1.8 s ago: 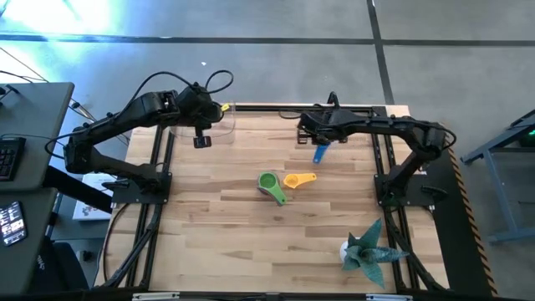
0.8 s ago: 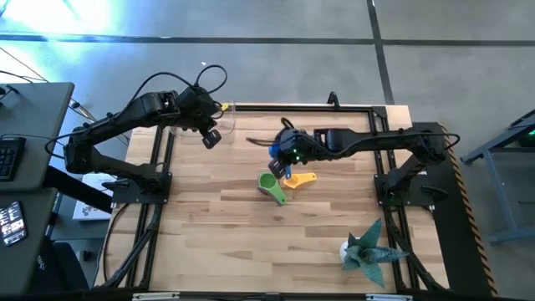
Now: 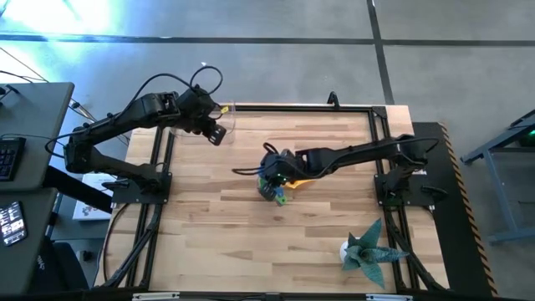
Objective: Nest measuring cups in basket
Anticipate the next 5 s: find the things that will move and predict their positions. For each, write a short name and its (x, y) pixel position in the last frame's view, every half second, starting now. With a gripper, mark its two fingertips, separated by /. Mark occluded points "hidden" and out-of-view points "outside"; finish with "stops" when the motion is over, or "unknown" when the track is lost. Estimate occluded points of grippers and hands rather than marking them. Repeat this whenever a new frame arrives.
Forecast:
robot's right gripper: (263, 176)/(263, 176) (263, 182)/(263, 182) (265, 183)/(265, 183) (265, 184)/(265, 184) (264, 187)/(266, 183) (272, 172)/(275, 169) (285, 169)/(287, 165) (289, 165)/(289, 161) (288, 168)/(287, 163) (291, 174)/(289, 170) (290, 178)/(289, 174)

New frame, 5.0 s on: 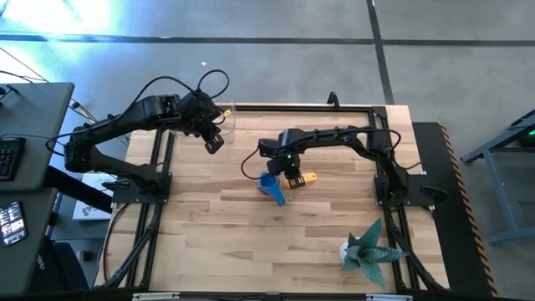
orange-yellow measuring cup: (298, 180) (298, 179) (296, 176) (288, 179) (279, 183) (271, 186) stops
robot's right gripper: (290, 178)/(289, 174) (290, 176)/(290, 175) (295, 171)/(295, 171) (283, 165)/(283, 165) (272, 173)/(272, 173) (272, 174)/(272, 174) (272, 176)/(272, 176) (271, 177)/(274, 174) (274, 167)/(278, 163) (282, 150)/(286, 145) (297, 164)/(301, 161)

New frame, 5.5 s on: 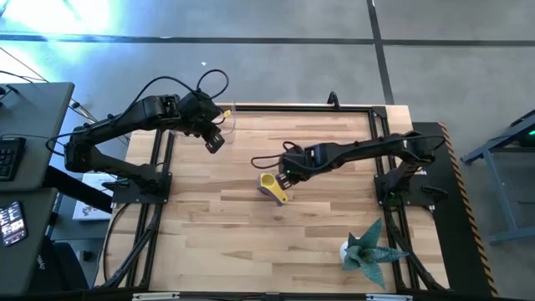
small yellow measuring spoon: (218, 120) (219, 120) (219, 120) (219, 120) (219, 120) (218, 120) (218, 120) (218, 121) (221, 126) (230, 135) (247, 151)
robot's left gripper: (220, 130)/(220, 130) (220, 130)/(220, 130) (220, 130)/(220, 131) (220, 130)/(220, 131) (220, 131)/(220, 131) (222, 137)/(222, 137) (222, 137)/(222, 137) (222, 136)/(222, 137) (223, 138)/(223, 138) (236, 146)/(236, 146) (253, 160)/(253, 160)
robot's right gripper: (291, 175)/(295, 173) (287, 188)/(291, 187) (276, 195)/(280, 194) (267, 194)/(272, 193) (268, 187)/(272, 184) (288, 156)/(290, 152) (319, 156)/(320, 152) (333, 170)/(333, 165) (335, 178)/(335, 173) stops

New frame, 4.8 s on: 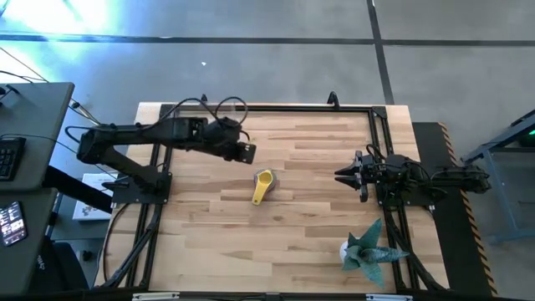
small yellow measuring spoon: (241, 145) (248, 159) (255, 165) (261, 171) (266, 177) hidden (268, 177) hidden hidden hidden hidden
robot's left gripper: (250, 154)/(250, 154) (257, 165)/(257, 165) (262, 173)/(262, 173) (266, 175)/(266, 175) (263, 187)/(264, 187) (256, 187)/(263, 190) (252, 191)/(264, 198) (252, 190)/(265, 197) (254, 192)/(268, 198) (253, 191)/(264, 197) (256, 190)/(262, 194)

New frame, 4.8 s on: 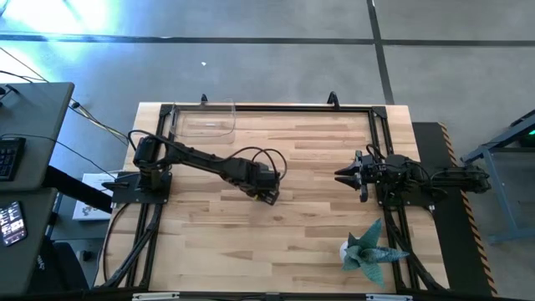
orange-yellow measuring cup: (262, 186) hidden hidden (275, 176) (268, 149) (238, 115) (212, 105) (197, 105) (201, 105) (207, 106) (211, 113)
small yellow measuring spoon: hidden hidden hidden (278, 171) (270, 142) (239, 107) (211, 98) (196, 98) (200, 96) (206, 97) (211, 105)
gray measuring cup: hidden hidden hidden hidden (266, 145) (239, 117) (214, 108) (201, 109) (206, 109) (209, 110) (212, 116)
robot's left gripper: (256, 191)/(263, 195) (257, 190)/(263, 193) (264, 191)/(267, 193) (269, 190)/(271, 191) (271, 169)/(273, 170) (244, 130)/(246, 130) (226, 120)/(228, 119) (213, 112)/(214, 111) (214, 113)/(215, 112) (217, 121)/(218, 120) (211, 126)/(212, 126)

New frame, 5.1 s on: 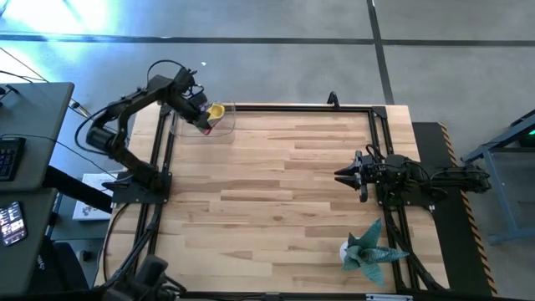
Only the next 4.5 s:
robot's left gripper: (209, 128)/(210, 129) (209, 130)/(210, 131) (208, 131)/(209, 132) (206, 129)/(209, 131) (203, 130)/(208, 132) (193, 124)/(199, 126) (189, 121)/(196, 123) (191, 122)/(200, 124) (194, 124)/(203, 126) (190, 124)/(198, 126)

